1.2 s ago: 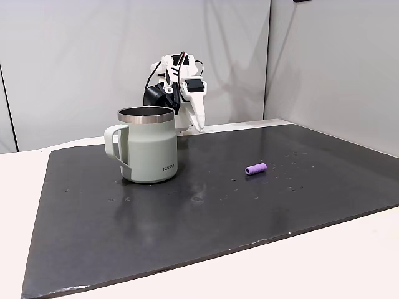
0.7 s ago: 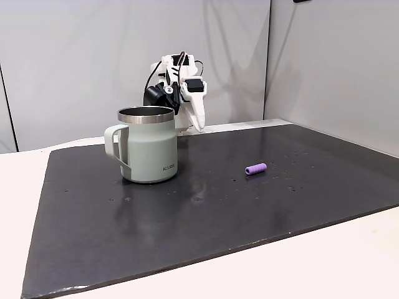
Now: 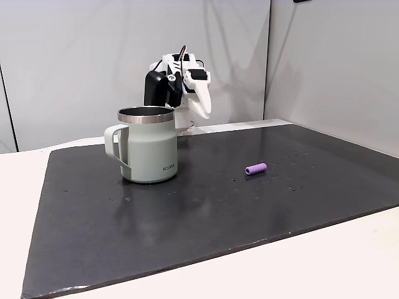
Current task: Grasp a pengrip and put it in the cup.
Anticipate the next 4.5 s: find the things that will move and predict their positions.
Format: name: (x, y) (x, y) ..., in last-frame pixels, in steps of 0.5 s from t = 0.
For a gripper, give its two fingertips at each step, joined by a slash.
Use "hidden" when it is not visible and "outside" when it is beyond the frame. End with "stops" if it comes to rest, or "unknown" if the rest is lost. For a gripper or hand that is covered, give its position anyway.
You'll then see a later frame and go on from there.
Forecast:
purple pen grip: (256, 169) (256, 169) (256, 169) (256, 169) (256, 169) (256, 169) (256, 169) (264, 148) (250, 99) (192, 68)
white robot gripper: (209, 113)/(208, 118) (226, 80)/(224, 86) (244, 97)/(241, 101) (257, 121)/(251, 122) (256, 143)/(248, 142) (255, 156)/(249, 154) (255, 169)/(250, 166) (263, 152)/(257, 150) (249, 101)/(243, 100) (187, 69)/(186, 70)

